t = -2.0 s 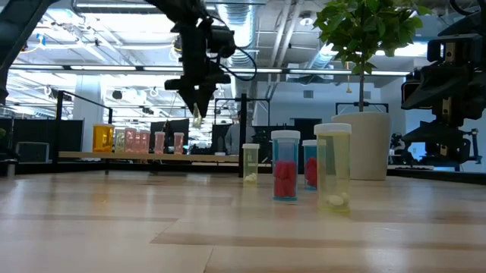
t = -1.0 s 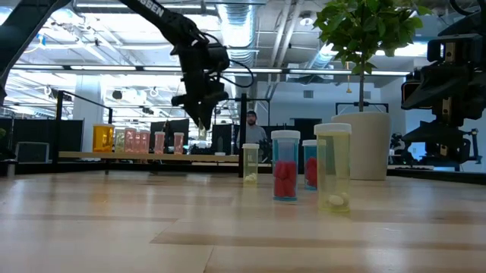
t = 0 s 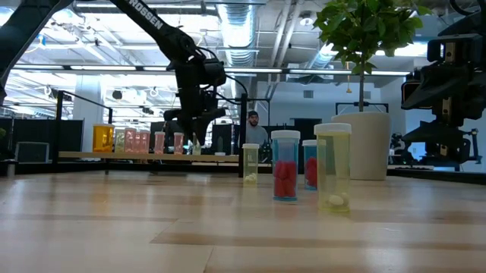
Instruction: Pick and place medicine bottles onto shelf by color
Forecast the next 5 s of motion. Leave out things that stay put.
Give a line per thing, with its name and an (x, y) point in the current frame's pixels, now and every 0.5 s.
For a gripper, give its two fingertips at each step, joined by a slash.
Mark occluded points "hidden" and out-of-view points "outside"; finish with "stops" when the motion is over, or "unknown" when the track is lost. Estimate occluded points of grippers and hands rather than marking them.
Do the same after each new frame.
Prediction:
robot's left gripper: (195, 145)/(201, 146) (194, 145)/(202, 146) (197, 136)/(208, 138) (200, 114)/(211, 116) (214, 84)/(226, 83) (222, 67)/(238, 62) (231, 68)/(255, 58) (235, 120)/(266, 117) (232, 140)/(262, 140) (239, 150)/(263, 151) (243, 153)/(257, 153)

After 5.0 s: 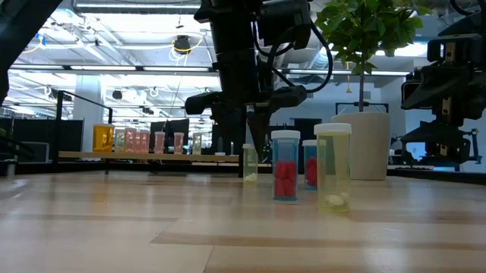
yellow pill bottle: (251, 165) (245, 156) (223, 109) (213, 107) (213, 118) (216, 129) (216, 140) (215, 144) stops
robot's left gripper: (243, 153)/(257, 153) (239, 146)/(251, 146) (216, 95)/(227, 95) (209, 99)/(218, 100) (209, 111)/(214, 112) (215, 122)/(220, 123) (215, 133)/(220, 133) (214, 138)/(218, 138) (212, 138)/(217, 138) (213, 131)/(224, 132) (208, 110)/(222, 109)

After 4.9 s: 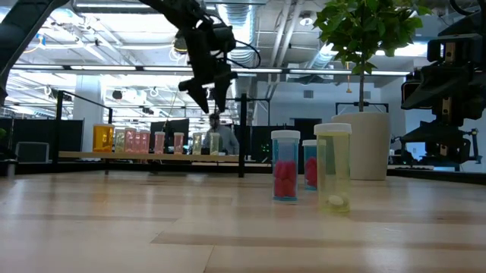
pink pill bottle: hidden hidden hidden hidden hidden hidden (273, 155) (245, 107) (199, 105) (180, 127) (169, 141)
robot's left gripper: (208, 113)/(222, 113) (207, 100)/(225, 98) (223, 78)/(253, 67) (254, 100)/(295, 85) (266, 150)/(311, 144) (270, 153)/(305, 150) (274, 152)/(289, 151) (245, 97)/(256, 96) (201, 95)/(208, 96) (171, 122)/(178, 123) (167, 137)/(174, 137)

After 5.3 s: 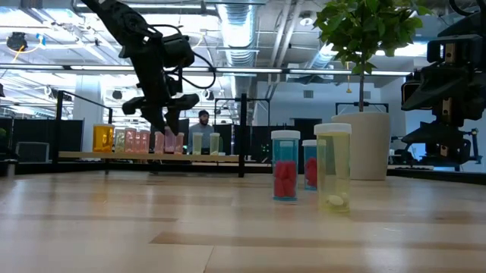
robot's left gripper: (167, 134)/(175, 135) (162, 141)/(170, 141) (160, 138)/(168, 139) (159, 137)/(172, 138) (160, 118)/(179, 116) (173, 99)/(190, 92) (202, 73)/(220, 60) (240, 57)/(262, 36) (252, 68)/(284, 42) (234, 126)/(277, 107) (251, 133)/(303, 107)

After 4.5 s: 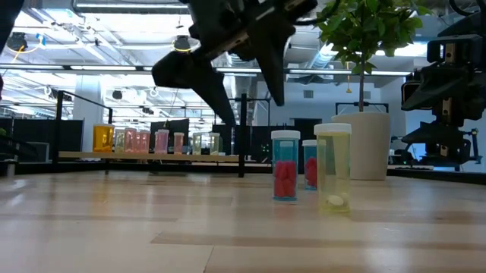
blue bottle with red pills: (286, 165) (286, 165) (286, 165) (286, 165) (286, 165) (273, 165) (258, 163) (248, 150) (215, 116) (190, 122) (182, 131)
robot's left gripper: (234, 126)/(277, 107) (251, 133)/(303, 107) (247, 150)/(319, 118) (241, 170)/(317, 143) (244, 169)/(311, 145) (251, 166)/(292, 152) (250, 165)/(271, 159) (243, 158)/(261, 153) (211, 103)/(221, 102) (189, 125)/(196, 125) (177, 136)/(184, 136)

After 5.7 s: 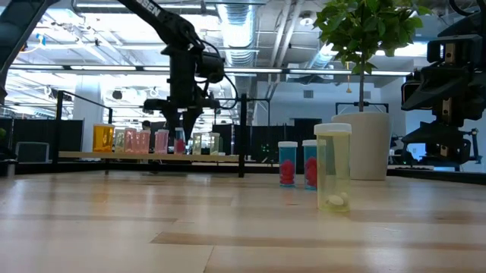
robot's left gripper: (178, 140)/(185, 140) (178, 142)/(185, 143) (178, 143)/(186, 143) (175, 141)/(190, 143) (176, 123)/(195, 124) (204, 95)/(224, 93) (244, 59)/(269, 48) (262, 71)/(298, 56) (294, 48)/(340, 15) outside (303, 41)/outside

